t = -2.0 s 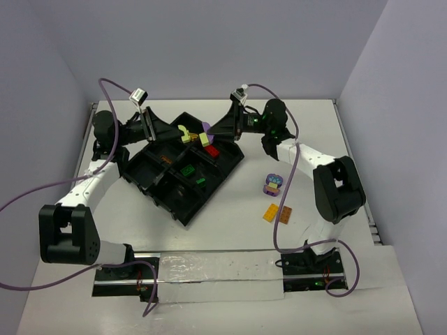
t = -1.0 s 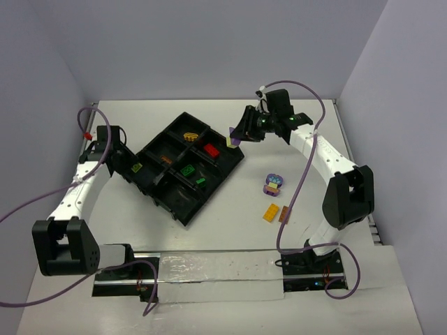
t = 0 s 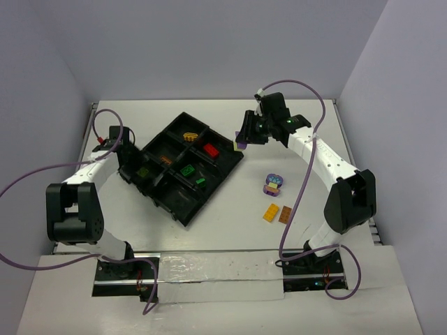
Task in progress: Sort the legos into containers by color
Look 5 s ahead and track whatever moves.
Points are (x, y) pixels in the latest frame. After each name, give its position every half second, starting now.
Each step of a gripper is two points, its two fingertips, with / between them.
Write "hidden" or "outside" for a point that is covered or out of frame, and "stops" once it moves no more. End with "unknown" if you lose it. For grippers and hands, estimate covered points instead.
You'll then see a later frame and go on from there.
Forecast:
small pale lime brick: (237, 147) (230, 149) (217, 149) (204, 145) (190, 142) (190, 141) (186, 140) (168, 148) (153, 162) (139, 175) (133, 176)
purple half-round brick: (241, 140) (234, 143) (221, 141) (207, 137) (193, 132) (193, 131) (203, 123) (203, 120) (204, 128) (203, 139) (184, 167)
robot's left gripper: (137, 175)/(147, 164) (125, 155)/(143, 139) (161, 135)/(173, 126) (188, 139)/(193, 135) (191, 137)/(192, 135) (191, 135)/(191, 133) (187, 135)/(187, 133) (160, 148)/(165, 144) (135, 166)/(141, 161) (131, 175)/(144, 163) (122, 159)/(138, 145)
robot's right gripper: (237, 140)/(244, 141) (237, 144)/(244, 145) (215, 141)/(220, 142) (195, 129)/(197, 131) (191, 132)/(192, 134) (192, 130)/(193, 132) (199, 124)/(200, 127) (202, 113)/(205, 116) (205, 124)/(211, 126) (202, 136)/(208, 137) (178, 169)/(184, 165)

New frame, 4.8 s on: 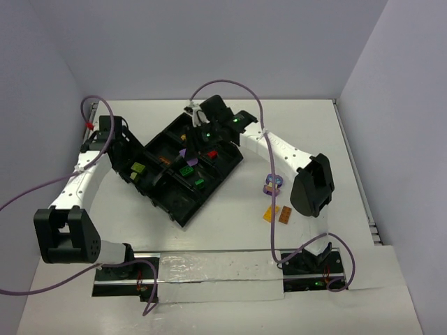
purple half-round brick: (189, 157) (178, 181) (168, 202) stops
robot's left gripper: (125, 164)/(140, 151) (115, 160)/(134, 144) (114, 171)/(133, 156) (113, 171)/(132, 155) (114, 173)/(134, 157) (117, 170)/(137, 156) (134, 148)/(154, 138) (156, 145)/(175, 138) (165, 154)/(183, 147) (162, 156)/(180, 150) (159, 137)/(178, 131)
robot's right gripper: (186, 159)/(192, 156) (167, 195)/(172, 191) (167, 189)/(179, 182) (254, 160)/(268, 166) (269, 173)/(283, 182) (265, 168)/(279, 176) (266, 158)/(279, 167) (265, 144)/(279, 152) (270, 139)/(284, 147) (274, 131)/(288, 139) (271, 137)/(284, 145)

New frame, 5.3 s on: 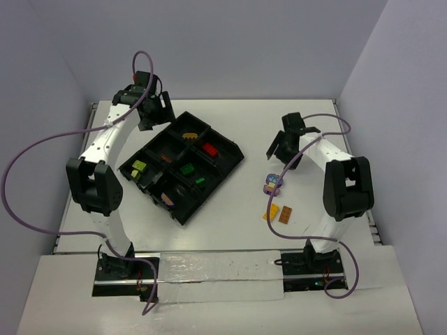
round purple brick with teal flower: (275, 180) (275, 180) (275, 180) (275, 180) (274, 179) (267, 169) (228, 124) (217, 129) (214, 131) stops
pale lime brick: (272, 186) (272, 186) (272, 186) (272, 186) (272, 185) (266, 175) (231, 132) (221, 136) (219, 137) stops
purple brick with orange pattern: (271, 191) (271, 191) (271, 191) (271, 191) (270, 190) (265, 179) (231, 137) (223, 141) (220, 142) stops
robot's left gripper: (153, 128)/(173, 122) (151, 128)/(172, 122) (151, 130)/(171, 125) (151, 130)/(171, 124) (151, 130)/(171, 125) (156, 125)/(176, 119) (191, 121)/(205, 115) (202, 129)/(214, 122) (206, 130)/(215, 123) (213, 131)/(217, 127) (213, 130)/(217, 127)
robot's right gripper: (270, 159)/(284, 167) (263, 170)/(279, 177) (265, 179)/(279, 185) (267, 182)/(278, 186) (268, 183)/(277, 186) (264, 175)/(272, 177) (230, 130)/(238, 130) (218, 134)/(225, 133) stops

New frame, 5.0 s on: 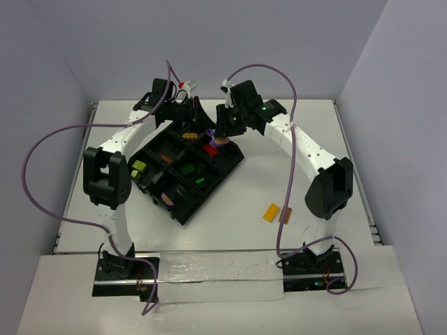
round purple brick with teal flower: (213, 133) (211, 130) (199, 109) (198, 103) (198, 103) (194, 99) (188, 94) (175, 110) (166, 182) (169, 193) (176, 197)
pale lime brick: (218, 137) (215, 136) (204, 114) (202, 109) (202, 110) (202, 117) (204, 127) (228, 126) (251, 118) (251, 118) (240, 118)
purple brick with orange pattern: (219, 142) (216, 142) (206, 120) (205, 115) (205, 116) (205, 124) (207, 133) (231, 131) (251, 124) (251, 124) (241, 124)
robot's left gripper: (213, 130)/(217, 127) (211, 131)/(215, 128) (196, 111)/(196, 107) (196, 106)/(195, 102) (196, 106)/(196, 102) (196, 109)/(196, 105) (186, 98)/(185, 94) (172, 111)/(174, 106) (161, 182)/(168, 178) (155, 192)/(174, 185) (177, 133)/(192, 127)
robot's right gripper: (215, 136)/(222, 135) (216, 135)/(231, 133) (228, 116)/(238, 121) (210, 115)/(217, 121) (201, 109)/(204, 113) (201, 115)/(203, 118) (204, 126)/(205, 129) (226, 126)/(230, 129) (249, 117)/(255, 120) (248, 118)/(254, 121) (240, 119)/(246, 122)

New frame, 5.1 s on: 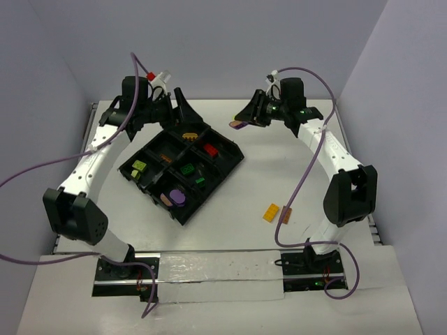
pale lime brick: (237, 118) (225, 116) (219, 112) (216, 102) (213, 103) (210, 104) (208, 106) (202, 109) (202, 111) (204, 114) (205, 116)
purple brick with orange pattern: (238, 124) (226, 122) (222, 119) (218, 110) (215, 111) (213, 112) (210, 114) (205, 116) (204, 118) (206, 120) (207, 123)
robot's left gripper: (189, 125)/(202, 119) (203, 117)/(210, 111) (207, 116)/(212, 110) (209, 116)/(213, 111) (210, 112)/(212, 109) (210, 114)/(211, 110) (209, 114)/(209, 112) (200, 119)/(200, 116) (202, 120)/(202, 118) (203, 122)/(203, 120) (203, 125)/(204, 122)
robot's right gripper: (235, 118)/(241, 120) (223, 118)/(226, 119) (218, 111)/(220, 113) (215, 103)/(216, 106) (211, 106)/(212, 109) (211, 105)/(212, 108) (210, 105)/(212, 109) (208, 102)/(210, 107) (203, 104)/(205, 109) (199, 109)/(200, 111) (200, 112)/(201, 115)

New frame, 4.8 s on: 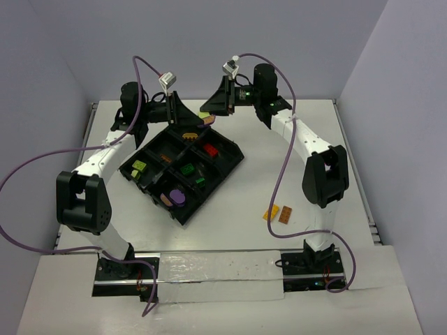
pale lime brick: (204, 114) (205, 117) (205, 113) (204, 108) (220, 101) (243, 101) (235, 105) hidden hidden (166, 143) (152, 151)
purple brick with orange pattern: (206, 121) (207, 124) (209, 125) (210, 125) (203, 136) (177, 164) (169, 185) (170, 195) stops
robot's left gripper: (203, 123)/(204, 121) (204, 126)/(204, 123) (204, 125)/(205, 123) (204, 124)/(205, 122) (207, 131)/(208, 129) (173, 160)/(179, 158) (158, 195)/(166, 192) (153, 175)/(175, 169) (161, 130)/(176, 119) (126, 128)/(142, 110) (94, 135)/(110, 112)
robot's right gripper: (200, 110)/(201, 113) (201, 113)/(202, 116) (201, 118)/(202, 121) (201, 114)/(201, 117) (202, 102)/(204, 106) (242, 96)/(246, 100) (237, 101)/(242, 105) (223, 110)/(228, 112) (207, 117)/(211, 118) (173, 141)/(177, 140) (151, 154)/(157, 153)

